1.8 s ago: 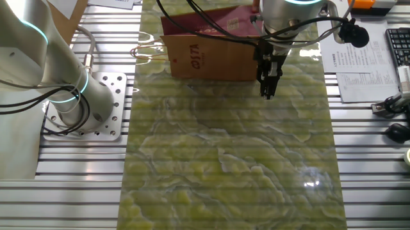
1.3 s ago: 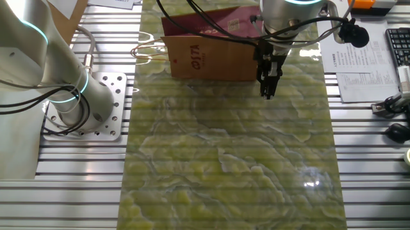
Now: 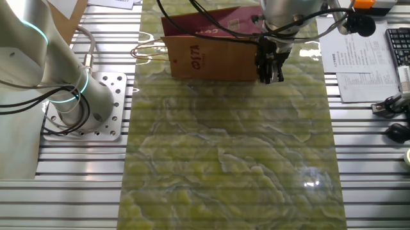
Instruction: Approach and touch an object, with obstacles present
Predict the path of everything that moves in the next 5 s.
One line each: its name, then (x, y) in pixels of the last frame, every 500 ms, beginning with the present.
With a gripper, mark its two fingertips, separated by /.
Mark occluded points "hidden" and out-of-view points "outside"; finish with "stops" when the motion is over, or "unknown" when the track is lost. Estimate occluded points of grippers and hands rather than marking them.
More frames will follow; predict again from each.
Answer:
gripper: (260, 79)/(261, 82) (261, 81)/(261, 81) (265, 81)/(265, 81) (279, 80)/(279, 80) (294, 72)/(294, 72) (301, 52)/(301, 52) (303, 42)/(303, 42) (300, 42)/(300, 42) (299, 42)/(299, 42) (299, 42)/(299, 42) (293, 27)/(293, 27)

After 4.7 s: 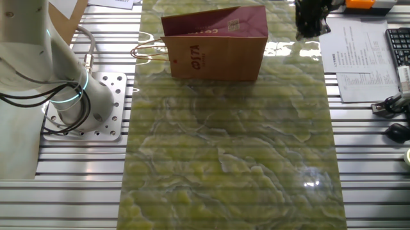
gripper: (298, 40)/(298, 40) (292, 25)/(292, 25) (287, 18)/(287, 18) (282, 19)/(282, 19) (276, 14)/(276, 14) (272, 13)/(272, 13) (264, 12)/(264, 12) (262, 14)/(262, 14) (262, 14)/(262, 14) (258, 17)/(258, 17) (251, 17)/(251, 17)

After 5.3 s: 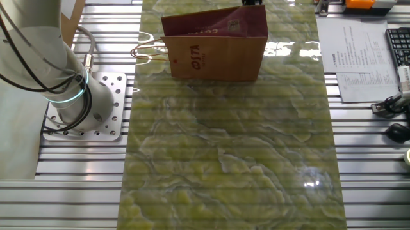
gripper: (245, 22)/(245, 22) (240, 24)/(240, 24) (238, 22)/(238, 22) (235, 20)/(235, 20) (237, 19)/(237, 19) (252, 11)/(252, 11) (258, 7)/(258, 7) (260, 8)/(260, 8) (261, 9)/(261, 9) (265, 10)/(265, 10) (269, 10)/(269, 10)

